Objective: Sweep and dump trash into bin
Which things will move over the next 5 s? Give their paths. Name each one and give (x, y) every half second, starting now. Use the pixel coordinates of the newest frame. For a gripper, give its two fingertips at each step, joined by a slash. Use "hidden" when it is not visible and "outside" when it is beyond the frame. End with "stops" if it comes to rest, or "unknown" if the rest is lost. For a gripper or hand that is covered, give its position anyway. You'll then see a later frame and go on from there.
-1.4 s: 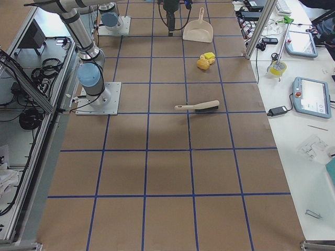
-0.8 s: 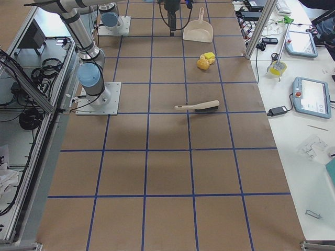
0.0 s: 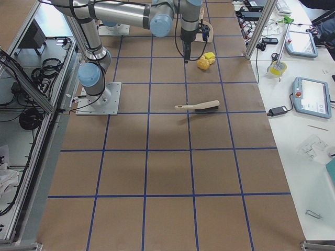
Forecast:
beige hand brush with dark bristles: (200, 107) (200, 107) (200, 107) (200, 107) (202, 104) (203, 101) (203, 93) (202, 79) (201, 66) (198, 60) (198, 56)
round orange-yellow food piece: (203, 64) (203, 64) (203, 64) (203, 64) (203, 64) (203, 64) (203, 64) (203, 63) (203, 62) (200, 56) (199, 52)
small golden croissant: (208, 60) (208, 60) (208, 60) (208, 60) (208, 60) (208, 60) (208, 60) (208, 60) (208, 60) (207, 55) (206, 51)
robot's left gripper: outside outside (203, 6)/(192, 6) (207, 10)/(197, 9) (206, 12)/(196, 11) (206, 16)/(196, 15) (205, 17)/(196, 16) (204, 17)/(196, 17) (202, 17)/(198, 17) stops
robot's right gripper: (185, 50)/(185, 61) (189, 81)/(193, 94) (183, 99)/(188, 111) (180, 103)/(185, 114) (181, 107)/(183, 113) (183, 105)/(184, 109) (185, 83)/(185, 86) (181, 68)/(181, 70) (183, 61)/(183, 63) (180, 55)/(180, 57) (181, 53)/(181, 55)

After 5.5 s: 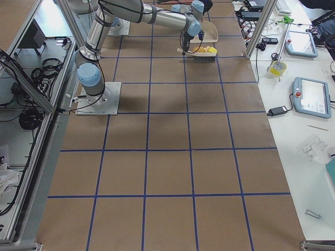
beige hand brush with dark bristles: (200, 54) (200, 52) (200, 49) (199, 47) (198, 44) (199, 42) (200, 39) (199, 34) (197, 27) stops
yellow and green sponge: (213, 50) (212, 49) (212, 47) (211, 46) (211, 46) (212, 44) (213, 42) (213, 39) (212, 35) stops
round orange-yellow food piece: (199, 50) (198, 47) (198, 45) (197, 42) (196, 40) (197, 38) (198, 35) (198, 33) stops
small golden croissant: (206, 50) (206, 47) (205, 45) (205, 43) (205, 42) (206, 40) (207, 38) stops
robot's right gripper: (184, 53)/(184, 55) (184, 52)/(184, 54) (183, 48)/(183, 50) (183, 43)/(182, 45) (183, 39)/(182, 41) (184, 37)/(182, 40) (185, 33)/(183, 35) (183, 26)/(181, 29) (181, 20)/(180, 23) (178, 14)/(177, 17) (178, 17)/(177, 19)

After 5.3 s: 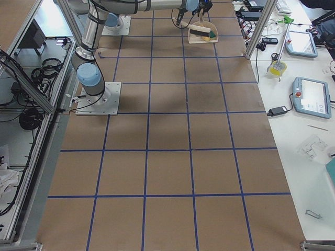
beige hand brush with dark bristles: (196, 29) (200, 45) (203, 61) (205, 77) (204, 90) (203, 97) (204, 99) (205, 101) (205, 102) (204, 104) (202, 106)
beige dustpan: (203, 31) (204, 30) (205, 29) (206, 24) (205, 14) (199, 2) hidden hidden hidden hidden hidden
yellow and green sponge: (211, 35) (212, 34) (213, 33) (214, 28) (213, 16) (207, 1) hidden hidden hidden hidden hidden
round orange-yellow food piece: (198, 31) (199, 31) (200, 30) (200, 25) (198, 14) (192, 1) hidden hidden hidden hidden hidden
small golden croissant: (206, 37) (206, 36) (207, 35) (208, 30) (206, 18) (201, 3) hidden hidden hidden hidden hidden
robot's left gripper: (202, 18)/(198, 18) (202, 17)/(198, 17) (202, 18)/(199, 18) (204, 15)/(200, 15) (202, 6)/(198, 6) outside outside outside outside outside outside
robot's right gripper: (179, 23)/(178, 26) (180, 38)/(179, 40) (185, 54)/(184, 57) (186, 71)/(185, 74) (183, 84)/(183, 87) (183, 92)/(183, 95) (182, 95)/(182, 98) (186, 98)/(187, 101) (187, 100)/(187, 103) stops

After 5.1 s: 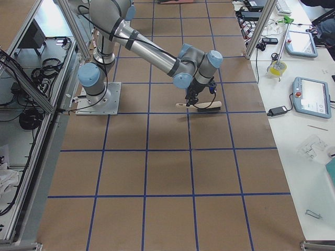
beige dustpan: hidden hidden hidden hidden hidden hidden hidden hidden hidden (206, 7) (206, 16)
robot's left gripper: outside outside outside outside outside outside outside outside outside outside (207, 5)/(203, 5)
robot's right gripper: (186, 100)/(187, 106) (187, 99)/(188, 106) (190, 87)/(192, 97) (189, 56)/(189, 67) (183, 29)/(184, 38) (179, 22)/(181, 32) (177, 23)/(179, 33) (178, 23)/(180, 34) stops

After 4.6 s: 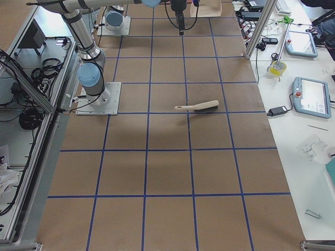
beige dustpan: (206, 7) (206, 17) (205, 25) (204, 27) (202, 28) stops
robot's left gripper: outside (207, 7)/(203, 7) (205, 14)/(201, 14) (203, 16)/(200, 15) (203, 16)/(199, 15) (204, 15)/(200, 15) (205, 10)/(200, 10) (201, 2)/(197, 3) outside outside outside

